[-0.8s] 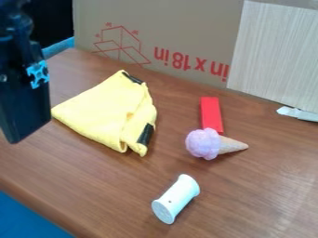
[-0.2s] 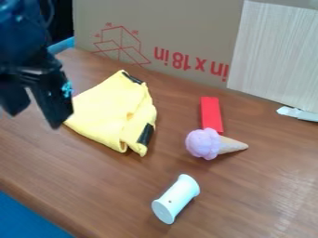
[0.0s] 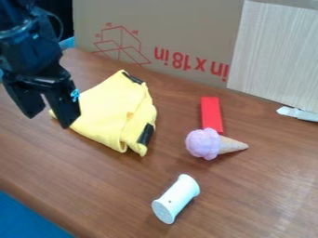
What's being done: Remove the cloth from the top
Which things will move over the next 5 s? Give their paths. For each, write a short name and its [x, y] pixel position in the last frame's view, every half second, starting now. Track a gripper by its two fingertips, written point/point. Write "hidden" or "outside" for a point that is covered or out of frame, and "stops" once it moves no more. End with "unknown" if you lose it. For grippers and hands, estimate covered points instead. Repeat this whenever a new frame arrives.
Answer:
yellow cloth: [111, 112] [111, 112] [111, 112] [111, 112] [111, 112] [110, 116] [103, 130] [91, 147] [93, 139] [100, 126] [104, 111]
black robot gripper: [30, 118]/[65, 128] [67, 95]/[99, 101] [81, 87]/[112, 92] [85, 86]/[115, 91] [82, 98]/[112, 104] [75, 115]/[105, 120] [65, 135]/[94, 145] [49, 154]/[76, 169] [57, 141]/[85, 153] [72, 120]/[101, 128] [85, 99]/[116, 102]

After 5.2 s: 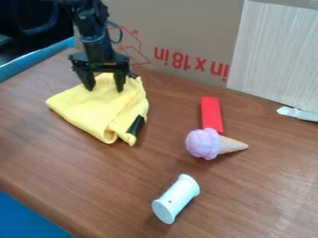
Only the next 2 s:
yellow cloth: [104, 104] [105, 104] [91, 119] [79, 136] [67, 152]
black robot gripper: [90, 90]/[120, 92] [97, 87]/[127, 87] [86, 103]/[116, 107] [76, 115]/[106, 121] [65, 126]/[95, 135]

